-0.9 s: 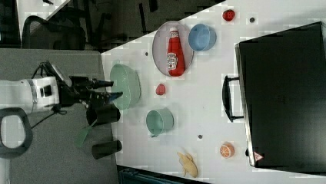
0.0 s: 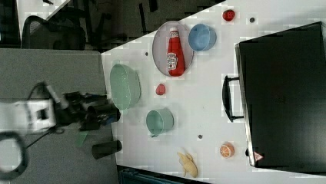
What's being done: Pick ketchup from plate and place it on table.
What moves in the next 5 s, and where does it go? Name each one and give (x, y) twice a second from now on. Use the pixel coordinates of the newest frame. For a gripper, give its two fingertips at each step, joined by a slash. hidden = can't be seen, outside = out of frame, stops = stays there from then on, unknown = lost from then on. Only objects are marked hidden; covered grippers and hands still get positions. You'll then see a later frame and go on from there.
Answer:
red ketchup bottle: (175, 54) (175, 54) (175, 54) (175, 54) (175, 54) (175, 53) (172, 55) (164, 58) (135, 61) (138, 77) (172, 104)
black two-finger gripper: (107, 97)/(118, 117) (135, 89)/(143, 100) (163, 82)/(167, 83) (171, 71)/(176, 70) (174, 59)/(179, 59) (178, 54)/(183, 53) (178, 57)/(182, 56) (171, 61)/(175, 60) (143, 65)/(148, 64) (146, 82)/(152, 80) (178, 109)/(183, 108)

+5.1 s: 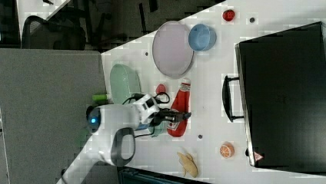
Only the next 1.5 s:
red ketchup bottle: (180, 110) (193, 112) (201, 113) (201, 113)
black two-finger gripper: (186, 115)/(191, 115) (194, 116)/(199, 116) (180, 111)/(187, 115) (132, 99)/(148, 113)

